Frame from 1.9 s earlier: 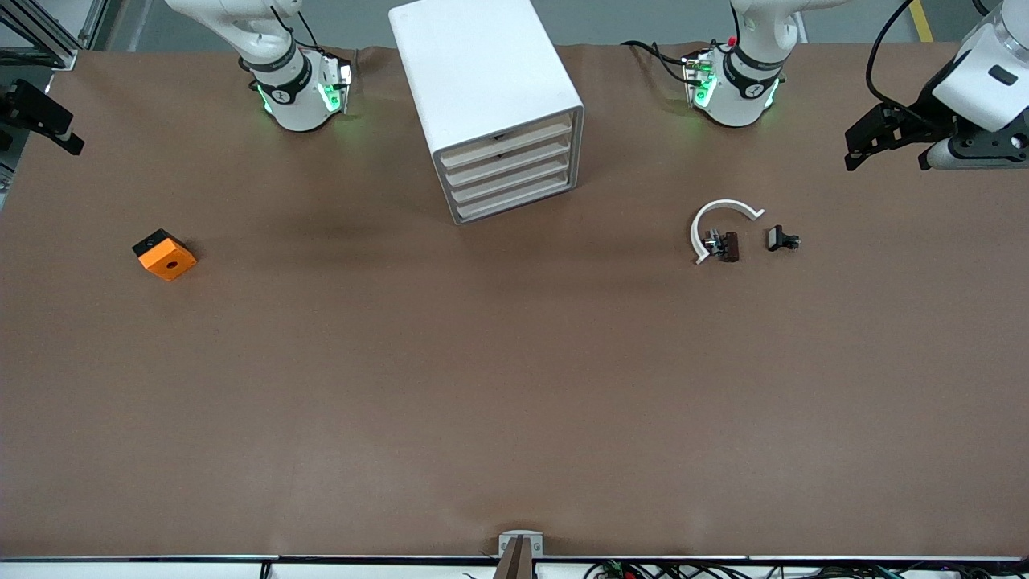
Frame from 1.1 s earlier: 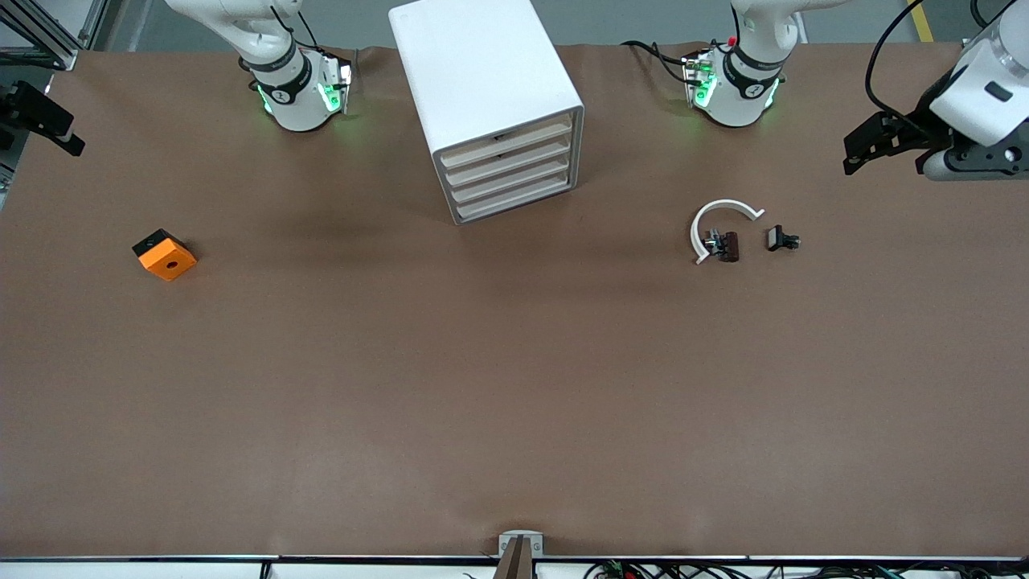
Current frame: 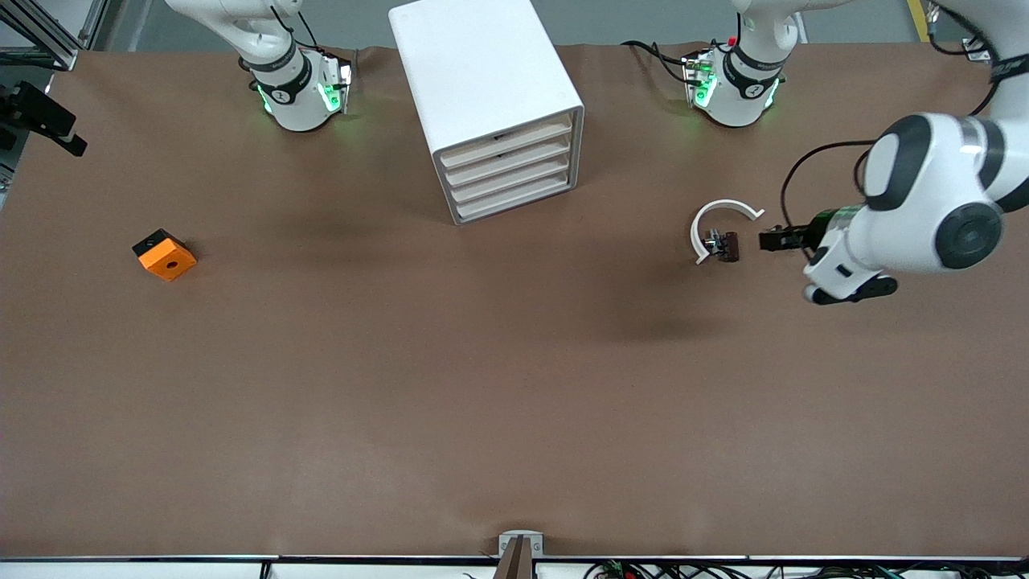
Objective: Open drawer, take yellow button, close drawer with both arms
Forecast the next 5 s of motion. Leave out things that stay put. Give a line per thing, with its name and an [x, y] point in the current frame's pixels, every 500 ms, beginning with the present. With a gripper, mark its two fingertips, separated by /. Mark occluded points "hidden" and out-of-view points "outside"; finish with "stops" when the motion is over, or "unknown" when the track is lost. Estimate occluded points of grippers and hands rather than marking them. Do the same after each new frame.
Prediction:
robot's left gripper: [763, 238]/[812, 230] [712, 250]/[756, 226] [659, 243]/[694, 208] [617, 219]/[640, 179] [588, 189]/[600, 151] [565, 171]/[571, 138] [556, 152]/[558, 131] [550, 142]/[552, 122] [550, 126]/[551, 118] [550, 123]/[551, 119] [556, 132]/[556, 128]
robot's right gripper: [15, 145]/[82, 151] [16, 145]/[83, 151] [16, 145]/[83, 151] [16, 145]/[83, 151] [12, 145]/[79, 151] [9, 145]/[76, 150] [22, 155]/[87, 161] [65, 199]/[124, 205] [74, 213]/[133, 218] stops

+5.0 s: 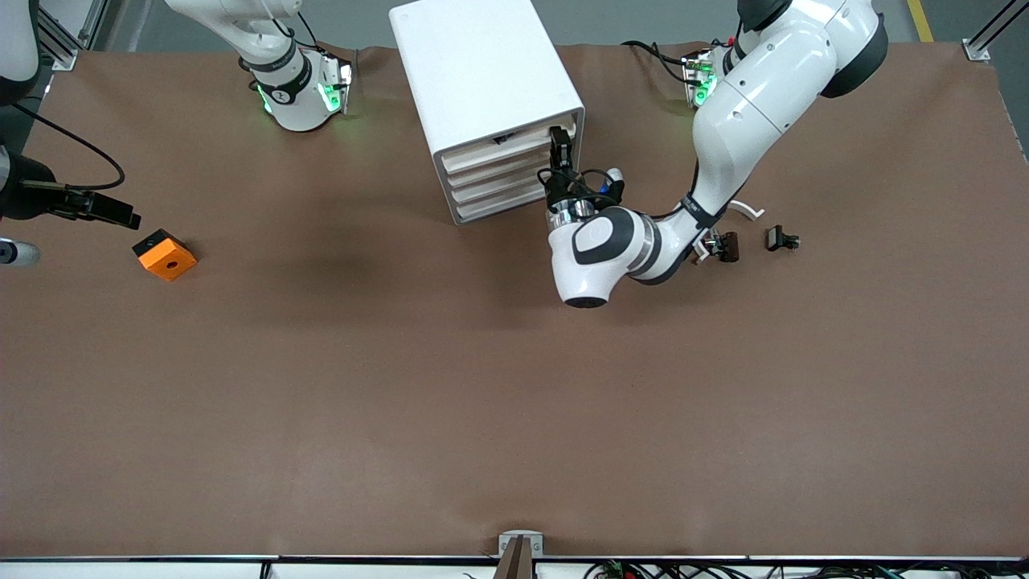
white cabinet drawer: [508, 143] [514, 154] [519, 164] [523, 171] stops
yellow button with black body: hidden hidden [531, 163] [535, 177] [539, 185] [539, 186] [539, 187] [539, 188] [534, 190] [467, 211] [329, 272]
robot's left gripper: [554, 129]/[554, 126] [568, 153]/[569, 150] [577, 168]/[577, 164] [583, 182]/[584, 178] [588, 190]/[589, 185] [590, 202]/[593, 181] [590, 210]/[595, 182] [598, 209]/[606, 179] [612, 203]/[630, 165] [643, 214]/[677, 176] [630, 221]/[669, 189]
robot's right gripper: [80, 214]/[137, 223] [151, 209]/[204, 226] [282, 191]/[332, 215] [399, 164]/[444, 191] [471, 147]/[509, 177] [506, 162]/[540, 192] [508, 178]/[541, 208] [520, 185]/[536, 200] [523, 186]/[537, 199] [450, 215]/[469, 228] [300, 288]/[322, 295]

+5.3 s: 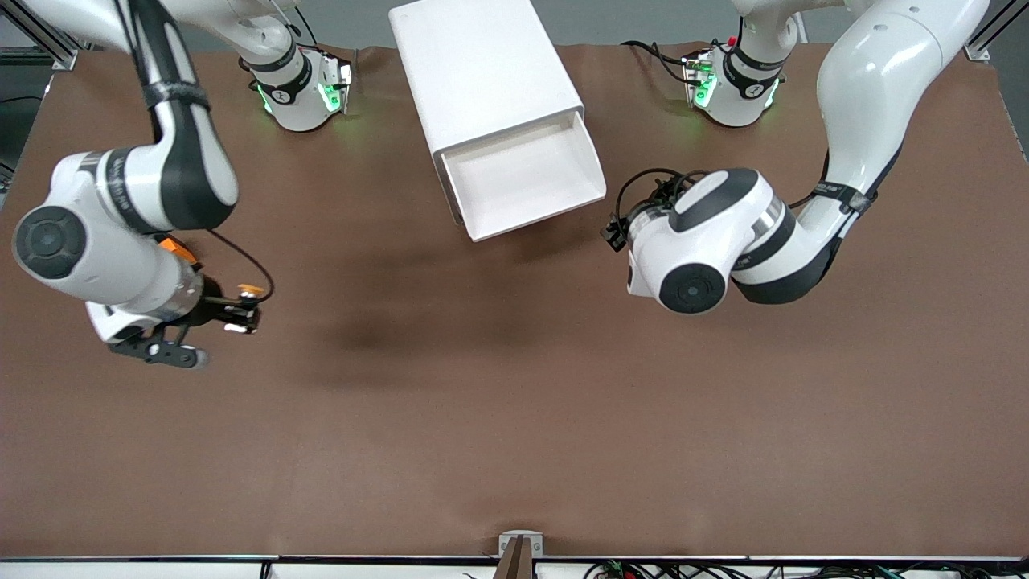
white cabinet drawer: [524, 175] [524, 175] [524, 175] [524, 175] [524, 175] [524, 175] [523, 173] [518, 165] [513, 155] [509, 145] [506, 138]
yellow button with black body: [244, 309] [213, 319] [226, 314] [237, 312] [243, 312] stops
robot's left gripper: [616, 216]/[657, 184] [588, 238]/[628, 206] [565, 268]/[606, 242] [533, 252]/[578, 237] [518, 238]/[564, 226] [521, 242]/[567, 229] [517, 236]/[562, 224] [506, 217]/[550, 204] [491, 185]/[535, 172] [484, 165]/[527, 150] [484, 163]/[526, 148]
robot's right gripper: [235, 318]/[256, 322] [195, 330]/[214, 332] [216, 323]/[234, 324] [226, 321]/[244, 323] [232, 320]/[249, 323] [216, 323]/[254, 325] [177, 303]/[222, 304] [110, 252]/[163, 252] [69, 227]/[128, 226] [61, 230]/[121, 228] [6, 209]/[77, 208]

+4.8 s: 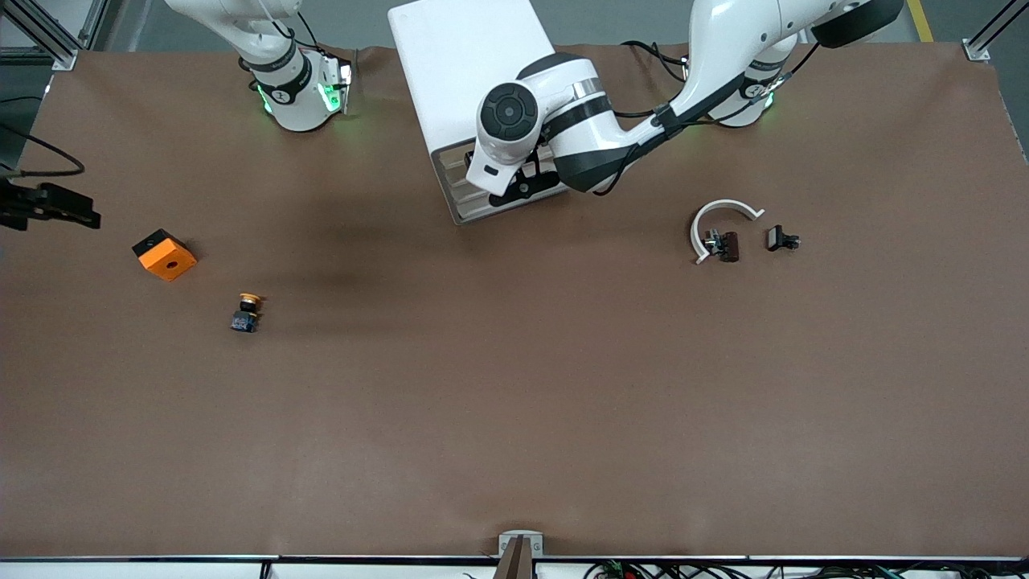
robot's left gripper: [484, 163]/[526, 148] [485, 172]/[528, 155] [547, 214]/[589, 187] [648, 230]/[698, 211] [758, 202]/[815, 196] [781, 203]/[841, 201] [825, 185]/[890, 185] [848, 162]/[912, 159] [861, 148]/[928, 146] [874, 158]/[944, 155] [868, 158]/[937, 156]
robot's right gripper: [30, 225]/[97, 223] [1, 196]/[72, 193] outside/[51, 175] outside/[68, 162] [7, 166]/[77, 160] outside/[64, 162] outside/[51, 160] outside/[65, 158] outside/[66, 149] stops

